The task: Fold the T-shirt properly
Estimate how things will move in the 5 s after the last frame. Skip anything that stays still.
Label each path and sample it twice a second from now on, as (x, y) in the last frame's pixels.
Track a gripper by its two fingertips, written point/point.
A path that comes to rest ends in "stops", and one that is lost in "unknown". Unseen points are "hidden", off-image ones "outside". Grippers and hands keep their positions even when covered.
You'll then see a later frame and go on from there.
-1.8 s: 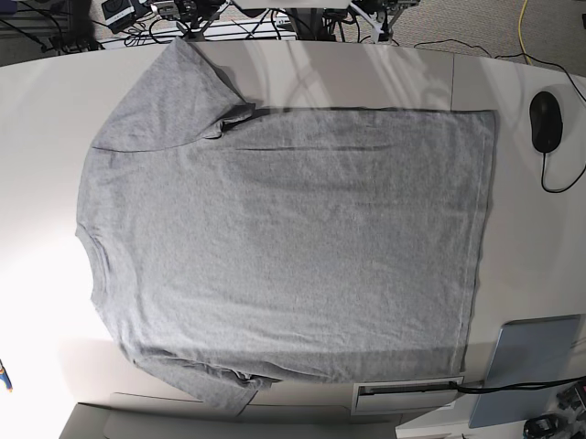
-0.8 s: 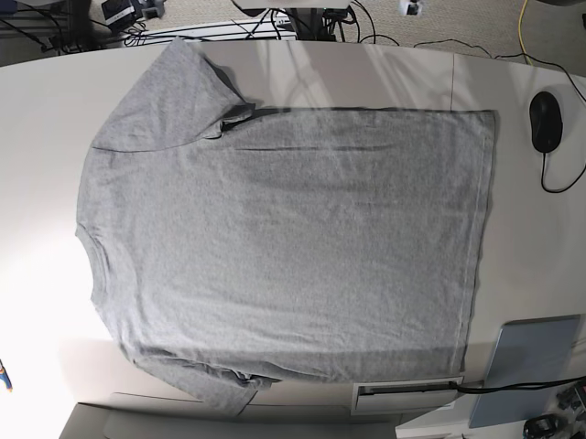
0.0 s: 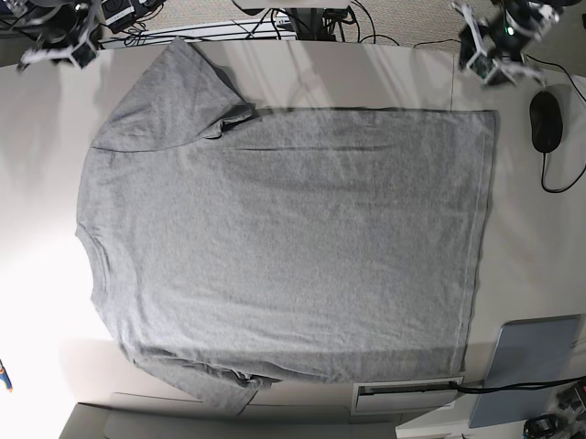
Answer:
grey T-shirt: (279, 236) (279, 236) (278, 237) (278, 237) (278, 238) (277, 236) (275, 216) (279, 188) (280, 214) (279, 229) (278, 229)
robot's left gripper: (486, 91)/(466, 74) (497, 132)/(479, 108) (488, 153)/(472, 131) (473, 129)/(472, 127) (470, 130)/(469, 128) (470, 130)/(469, 128) (483, 99)/(481, 97) (492, 62)/(491, 60) (496, 130)/(495, 128) (498, 157)/(497, 156) (497, 159)/(495, 157)
robot's right gripper: (87, 51)/(79, 58) (86, 82)/(67, 97) (82, 103)/(64, 119) (92, 97)/(80, 117) (127, 101)/(119, 120) (128, 127)/(127, 129) (107, 96)/(106, 98) (103, 61)/(102, 63) (102, 156)/(101, 158) (109, 187)/(108, 189) (117, 189)/(116, 190)

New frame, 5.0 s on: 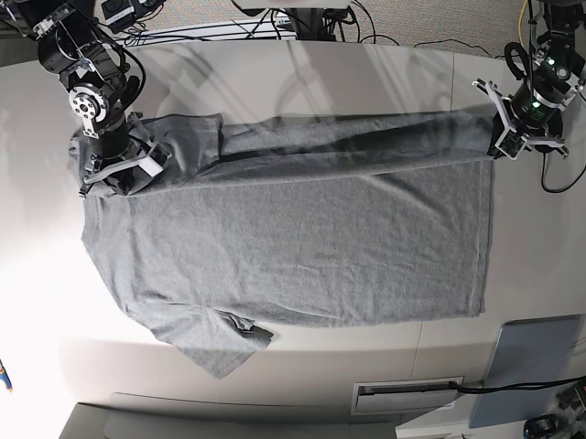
grey T-shirt: (278, 229) (278, 229) (278, 230) (278, 230) (278, 230) (278, 225) (277, 220) (275, 214) (272, 178) (271, 161) (272, 159)
robot's left gripper: (497, 159)/(495, 157) (496, 174)/(494, 173) (499, 184)/(497, 183) (516, 195)/(495, 185) (473, 164)/(472, 163) (455, 113)/(454, 113) (460, 131)/(459, 131) (464, 146)/(463, 145) (459, 80)/(457, 80) (459, 80)/(457, 79) (478, 153)/(459, 144)
robot's right gripper: (117, 189)/(116, 190) (118, 199)/(117, 200) (118, 200)/(116, 201) (107, 206)/(98, 214) (109, 183)/(109, 183) (111, 143)/(110, 143) (114, 118)/(113, 118) (113, 117)/(113, 117) (106, 92)/(106, 92) (111, 70)/(111, 71) (69, 157)/(59, 160)

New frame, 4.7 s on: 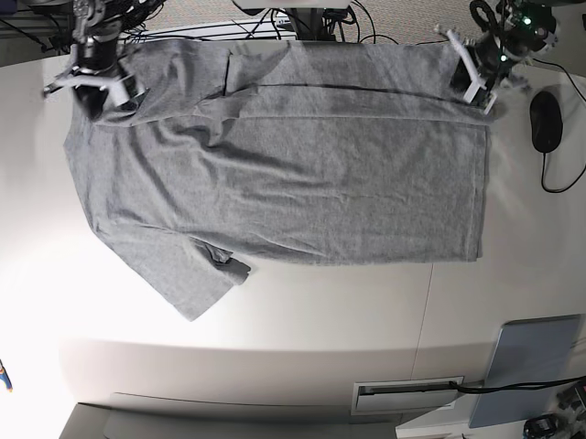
robot's left gripper: (457, 92)/(455, 91) (485, 195)/(466, 189) (492, 244)/(476, 244) (486, 249)/(471, 251) (466, 250)/(458, 249) (458, 247)/(456, 247) (457, 245)/(455, 245) (457, 245)/(455, 245) (457, 245)/(455, 245) (458, 250)/(455, 250) (480, 230)/(478, 230)
robot's right gripper: (85, 112)/(85, 112) (81, 201)/(60, 207) (103, 232)/(84, 238) (121, 256)/(103, 259) (121, 255)/(103, 258) (135, 280)/(119, 284) (146, 264)/(130, 268) (130, 273)/(114, 277) (145, 262)/(131, 265) (119, 270)/(118, 271) (93, 249)/(92, 249)

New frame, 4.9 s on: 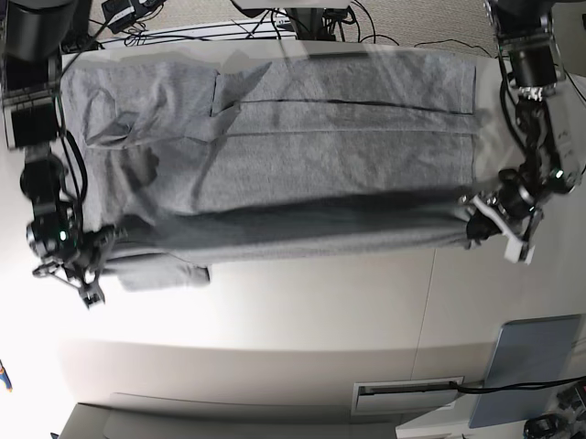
grey T-shirt: (264, 162) (270, 131) (270, 123) (271, 121) (271, 119) (272, 118) (280, 115) (284, 113) (285, 113) (285, 113) (276, 115)
robot's left gripper: (476, 240)/(474, 240) (484, 183)/(482, 183) (483, 166)/(481, 165) (484, 163)/(481, 163) (483, 163)/(481, 162) (483, 161)/(481, 160) (496, 154)/(494, 153) (494, 124)/(491, 124) (510, 121)/(493, 119) (489, 117)/(477, 117) (510, 135)/(506, 135)
robot's right gripper: (95, 264)/(94, 264) (79, 190)/(78, 191) (78, 139)/(77, 139) (88, 119)/(87, 119) (81, 113)/(80, 114) (80, 110)/(71, 115) (73, 131)/(57, 137) (72, 133)/(57, 139) (73, 135)/(58, 141) (73, 135)/(58, 142) (69, 140)/(53, 145)

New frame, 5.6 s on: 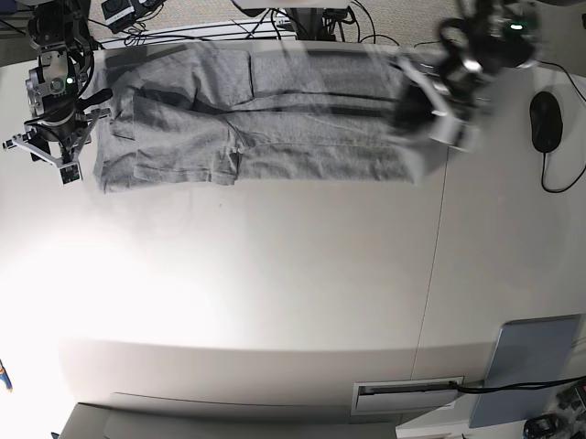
grey T-shirt: (266, 117) (249, 117) (244, 117) stops
robot's left gripper: (395, 127)/(389, 125) (298, 131)/(293, 129) (274, 143)/(261, 137) (280, 153)/(267, 144) (295, 127)/(294, 126) (266, 159)/(265, 159) (266, 191)/(265, 190) (280, 165)/(261, 150) stops
robot's right gripper: (68, 148)/(52, 153) (68, 147)/(52, 152) (68, 147)/(52, 152) (68, 147)/(52, 152) (68, 146)/(52, 151) (68, 146)/(52, 151) (81, 149)/(65, 153) (75, 137)/(57, 138) (107, 130)/(87, 129) (144, 133)/(128, 131) (166, 130)/(154, 128)

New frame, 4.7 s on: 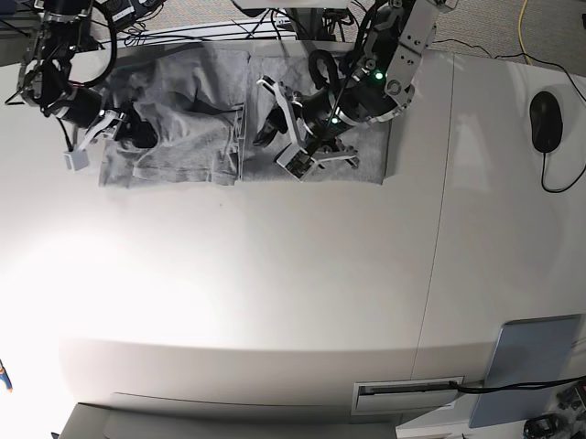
grey T-shirt: (244, 117) (244, 117) (191, 129) (215, 140) (240, 144) (258, 146) (263, 154) (265, 164) (267, 174) (283, 178) (286, 178)
robot's left gripper: (278, 163)/(260, 148) (278, 162)/(260, 148) (298, 144)/(280, 130) (302, 134)/(285, 120) (309, 133)/(293, 119) (359, 154)/(341, 142) (292, 116)/(290, 115) (297, 95)/(296, 94) (337, 162)/(336, 162) (358, 193)/(357, 192) (375, 127)/(374, 127)
robot's right gripper: (157, 133)/(143, 131) (160, 128)/(158, 128) (82, 151)/(79, 151) (194, 156)/(190, 158) (287, 159)/(268, 170) (288, 158)/(270, 169) (202, 216)/(201, 216) (173, 217)/(173, 217) (178, 161)/(178, 161) (191, 143)/(190, 143) (106, 80)/(106, 80)

